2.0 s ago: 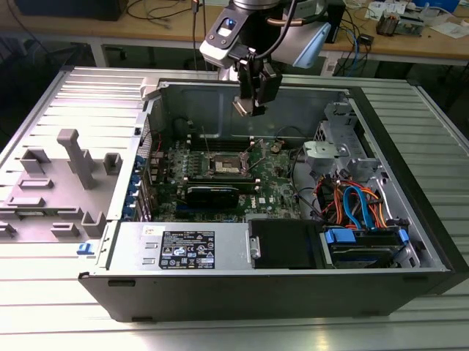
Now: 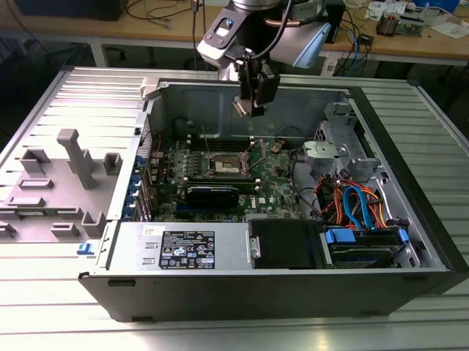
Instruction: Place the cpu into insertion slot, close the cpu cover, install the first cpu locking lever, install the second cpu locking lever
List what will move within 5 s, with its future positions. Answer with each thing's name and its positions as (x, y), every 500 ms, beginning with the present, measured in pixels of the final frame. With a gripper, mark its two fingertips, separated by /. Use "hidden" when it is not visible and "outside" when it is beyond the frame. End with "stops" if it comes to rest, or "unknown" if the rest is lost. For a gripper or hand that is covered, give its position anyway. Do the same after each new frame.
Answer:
silver square CPU: (247, 106) (245, 106) (243, 106) (242, 106) (242, 106) (242, 106) (243, 108) (239, 108) stops
gripper: (255, 114)/(246, 99) (252, 114)/(244, 100) (251, 114)/(243, 100) (251, 114)/(243, 99) (249, 115)/(241, 100) (248, 115)/(241, 100) (247, 117)/(242, 101) (243, 117)/(238, 102) stops

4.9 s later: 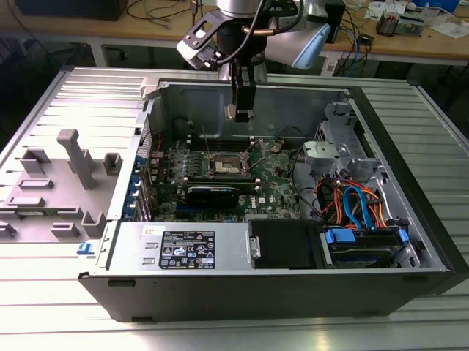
silver square CPU: (237, 111) (237, 113) (237, 114) (237, 115) (237, 116) (237, 117) (237, 118) (237, 119) stops
gripper: (240, 120)/(238, 105) (240, 121)/(238, 106) (240, 123)/(238, 108) (240, 124)/(237, 109) (240, 125)/(237, 109) (240, 125)/(237, 110) (240, 126)/(237, 111) (240, 127)/(237, 112) stops

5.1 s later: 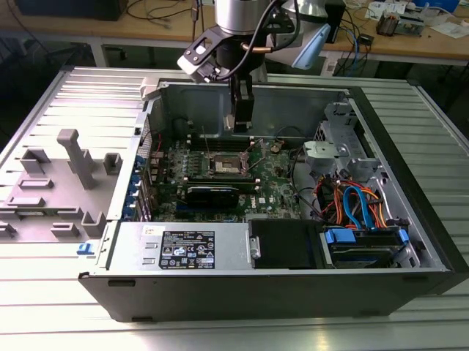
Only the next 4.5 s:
silver square CPU: (237, 122) (235, 124) (232, 125) (231, 126) (231, 127) stops
gripper: (239, 130)/(236, 115) (239, 132)/(236, 116) (234, 133)/(232, 118) (233, 135)/(231, 119) (233, 135)/(231, 120) (233, 136)/(231, 121) stops

